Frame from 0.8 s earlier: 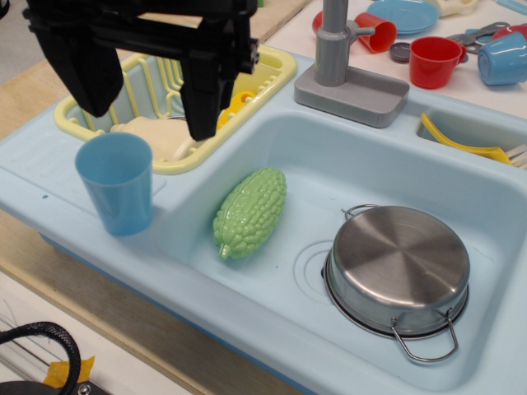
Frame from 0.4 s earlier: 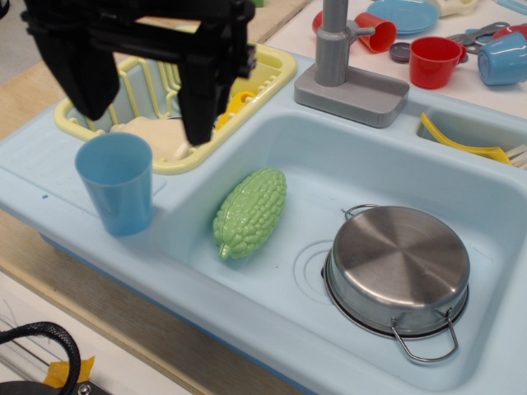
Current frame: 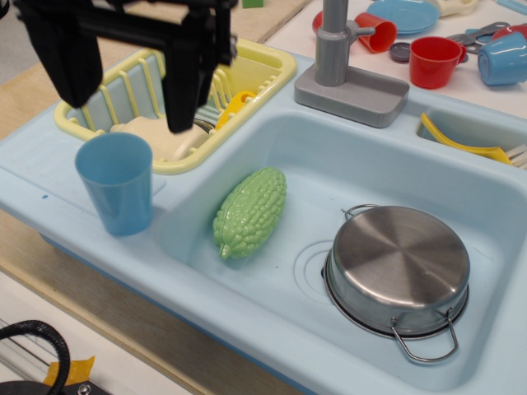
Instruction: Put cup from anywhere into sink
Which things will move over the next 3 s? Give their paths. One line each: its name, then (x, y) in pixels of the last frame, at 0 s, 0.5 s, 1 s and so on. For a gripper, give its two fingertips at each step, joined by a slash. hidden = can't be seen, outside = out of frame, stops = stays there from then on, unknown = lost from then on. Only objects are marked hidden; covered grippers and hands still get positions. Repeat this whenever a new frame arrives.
blue plastic cup: (118, 182) (118, 182) (118, 182) (116, 184) (123, 182) (233, 141) (299, 116)
black gripper: (77, 105)/(180, 130) (99, 153)/(187, 171) (107, 178)/(184, 192) (116, 180)/(160, 192) (125, 177)/(148, 187) (237, 133)/(259, 145) (305, 107)/(326, 120)

